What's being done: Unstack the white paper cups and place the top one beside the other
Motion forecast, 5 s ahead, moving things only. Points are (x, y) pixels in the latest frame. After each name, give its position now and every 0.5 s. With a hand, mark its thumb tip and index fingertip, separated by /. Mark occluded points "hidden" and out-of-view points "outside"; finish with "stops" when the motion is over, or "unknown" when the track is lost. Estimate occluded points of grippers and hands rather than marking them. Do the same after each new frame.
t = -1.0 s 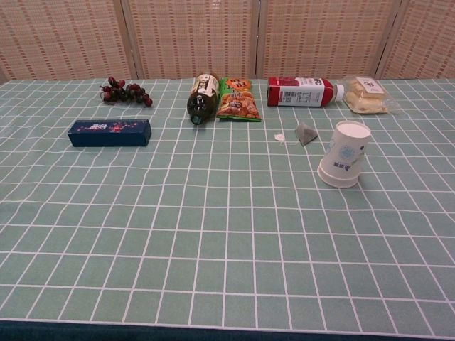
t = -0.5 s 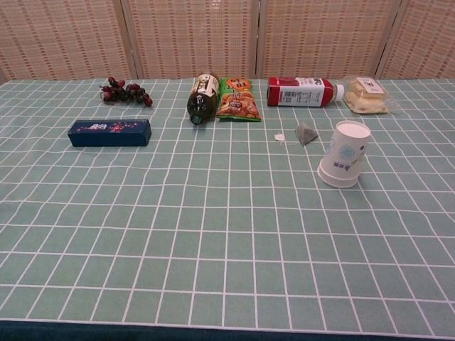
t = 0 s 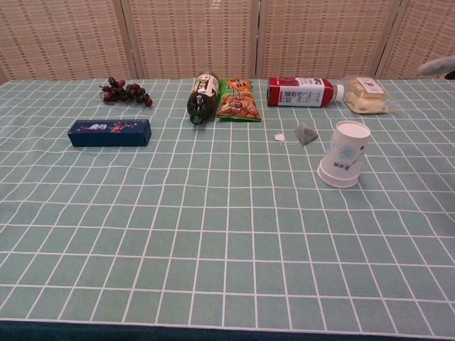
white paper cup: (346, 151) (346, 151) (346, 151) (346, 151) (346, 151) (345, 151) (344, 149) (352, 125) (394, 85) (420, 109) (407, 153)
robot hand: (454, 124)/(419, 70) (399, 130)/(365, 84) (376, 142)/(345, 102) (371, 145)/(343, 110) (362, 143)/(335, 111) (357, 142)/(333, 117) (356, 138)/(336, 121) (365, 113)/(343, 95) (413, 71)/(387, 50) (440, 97)/(414, 77) (420, 143)/(398, 124)

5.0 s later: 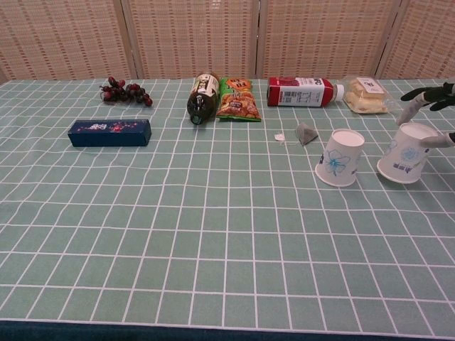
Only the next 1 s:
robot hand: (420, 143)/(398, 124) (414, 150)/(387, 119) (446, 124)/(408, 63)

